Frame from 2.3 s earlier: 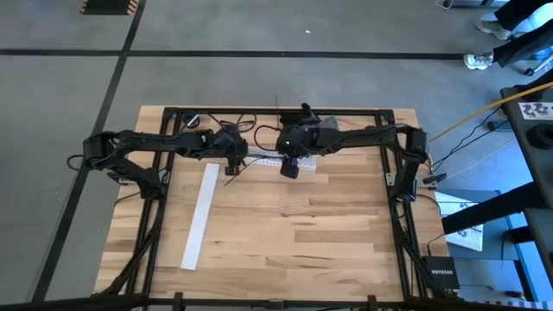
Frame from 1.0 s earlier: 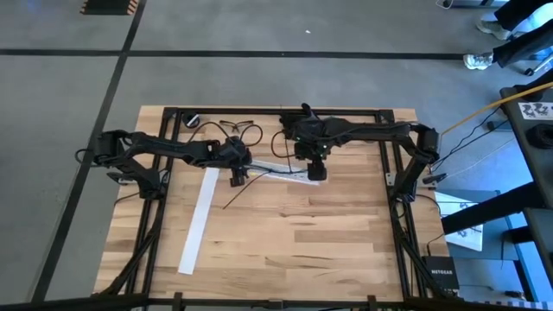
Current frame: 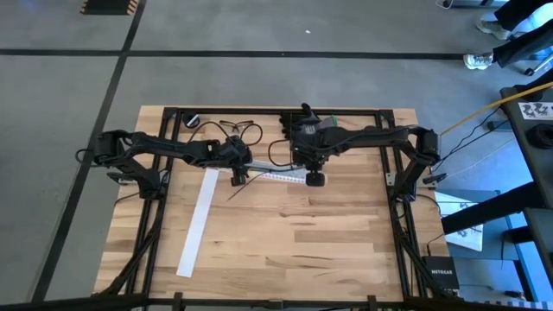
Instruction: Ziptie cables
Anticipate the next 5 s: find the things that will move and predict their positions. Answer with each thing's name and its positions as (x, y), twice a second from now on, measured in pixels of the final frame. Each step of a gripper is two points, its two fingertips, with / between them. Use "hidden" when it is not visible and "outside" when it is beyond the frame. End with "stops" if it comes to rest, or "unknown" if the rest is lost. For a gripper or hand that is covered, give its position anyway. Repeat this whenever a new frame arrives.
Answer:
robot's left gripper: (249, 158)/(250, 168) (249, 158)/(250, 168) (249, 158)/(250, 168) (249, 158)/(250, 168) (246, 156)/(248, 166) (209, 166)/(215, 174) (205, 193)/(213, 200) (203, 199)/(211, 205) (202, 193)/(209, 200) (199, 192)/(208, 201) (198, 197)/(210, 204)
robot's right gripper: (308, 167)/(308, 167) (313, 165)/(313, 164) (304, 175)/(304, 175) (298, 177)/(299, 176) (298, 174)/(299, 164) (297, 186)/(297, 175) (295, 211)/(294, 198) (296, 226)/(294, 214) stops

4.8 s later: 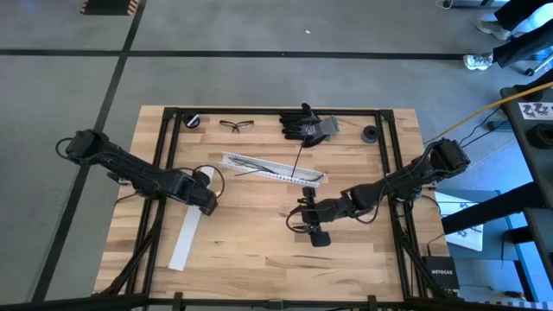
flat white duct cover: (192, 218) (193, 219) (194, 219) (193, 219) (193, 221) (205, 230) (226, 233) (256, 229) (272, 233) stops
robot's left gripper: (197, 195)/(208, 204) (200, 197)/(213, 204) (204, 199)/(216, 207) (201, 197)/(213, 205) (192, 197)/(206, 203) (206, 207)/(214, 215) (242, 220)/(245, 232) (277, 222)/(277, 235) (288, 221)/(287, 238) (245, 221)/(246, 238) (210, 227)/(214, 244)
robot's right gripper: (294, 227)/(291, 214) (294, 227)/(291, 214) (293, 227)/(291, 214) (293, 227)/(291, 214) (294, 227)/(291, 214) (294, 228)/(292, 215) (298, 234)/(295, 221) (300, 238)/(298, 225) (300, 237)/(299, 222) (277, 236)/(276, 216) (251, 242)/(249, 223)

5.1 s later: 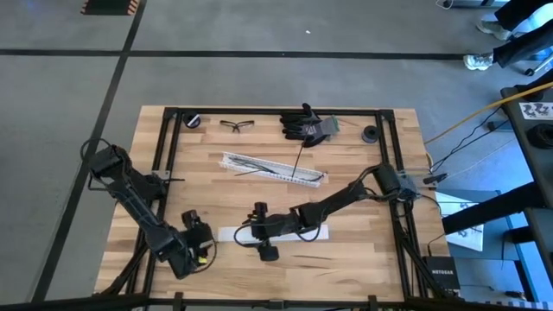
white slotted cable duct with zip-tied cables: (272, 169) (272, 169) (272, 169) (272, 169) (272, 169) (272, 169) (272, 169) (270, 173) (260, 186) (245, 203) (238, 208)
flat white duct cover: (273, 232) (275, 232) (283, 232) (283, 231) (289, 228) (292, 221) (291, 214) (296, 211) (305, 207) (316, 201) (327, 195)
robot's left gripper: (209, 227)/(213, 243) (215, 223)/(220, 239) (226, 225)/(230, 241) (227, 226)/(231, 242) (228, 227)/(230, 244) (234, 190)/(238, 207) (237, 164)/(238, 177) (233, 171)/(233, 175) (223, 198)/(223, 198) (204, 219)/(204, 219) (196, 215)/(196, 222)
robot's right gripper: (245, 244)/(243, 225) (239, 241)/(239, 223) (242, 241)/(242, 224) (243, 241)/(243, 230) (245, 240)/(244, 228) (249, 237)/(247, 225) (248, 227)/(245, 215) (249, 227)/(246, 215) (261, 220)/(259, 208) (269, 216)/(267, 204) (273, 209)/(271, 197)

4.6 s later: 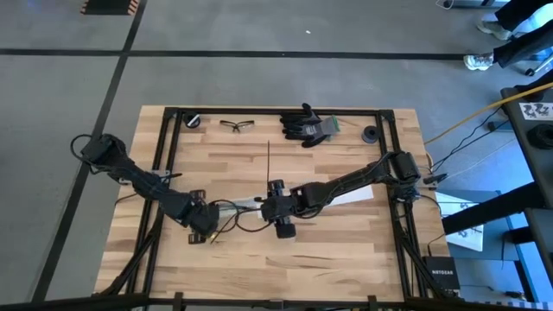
flat white duct cover: (318, 200) (329, 194) (335, 193) (342, 191) (345, 192) (345, 192) (345, 192) (346, 192) (348, 197) (350, 198) (344, 203)
robot's left gripper: (203, 221)/(203, 221) (196, 215)/(196, 224) (201, 205)/(202, 215) (227, 182)/(230, 193) (263, 185)/(265, 202) (273, 191)/(274, 207) (276, 195)/(276, 211) (276, 201)/(277, 217) (281, 201)/(282, 217) stops
robot's right gripper: (269, 216)/(266, 204) (275, 208)/(273, 195) (285, 210)/(283, 197) (289, 204)/(287, 192) (295, 207)/(293, 195) (295, 207)/(293, 195) (295, 207)/(293, 195) (295, 207)/(294, 195) (298, 209)/(297, 197) (299, 209)/(298, 198) (297, 214)/(296, 202)

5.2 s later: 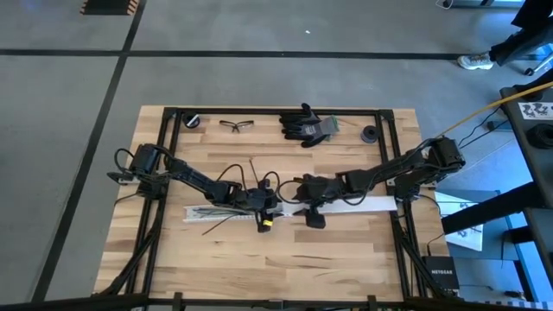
flat white duct cover: (340, 206) (340, 206) (340, 206) (339, 207) (332, 208) stops
robot's left gripper: (282, 203)/(282, 215) (282, 203)/(283, 215) (282, 203)/(283, 215) (282, 204)/(283, 215) (282, 203)/(283, 214) (281, 203)/(282, 214) (281, 201)/(281, 216) (278, 193)/(280, 209) (273, 197)/(275, 211) stops
robot's right gripper: (294, 214)/(293, 202) (295, 215)/(294, 204) (297, 213)/(296, 201) (296, 218)/(295, 207) (292, 215)/(291, 204) (288, 216)/(287, 205) (287, 216)/(286, 205) (288, 216)/(287, 205) (287, 218)/(286, 205) (283, 219)/(282, 206) (284, 221)/(281, 205)

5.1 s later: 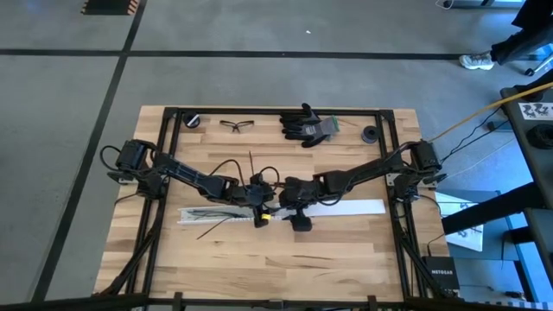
robot's left gripper: (273, 198)/(275, 213) (272, 198)/(275, 213) (274, 198)/(276, 213) (274, 198)/(276, 213) (266, 196)/(268, 211) (268, 204)/(270, 219) (270, 206)/(271, 217) (270, 207)/(271, 215) (269, 207)/(270, 217) (268, 203)/(269, 218) (258, 198)/(261, 211)

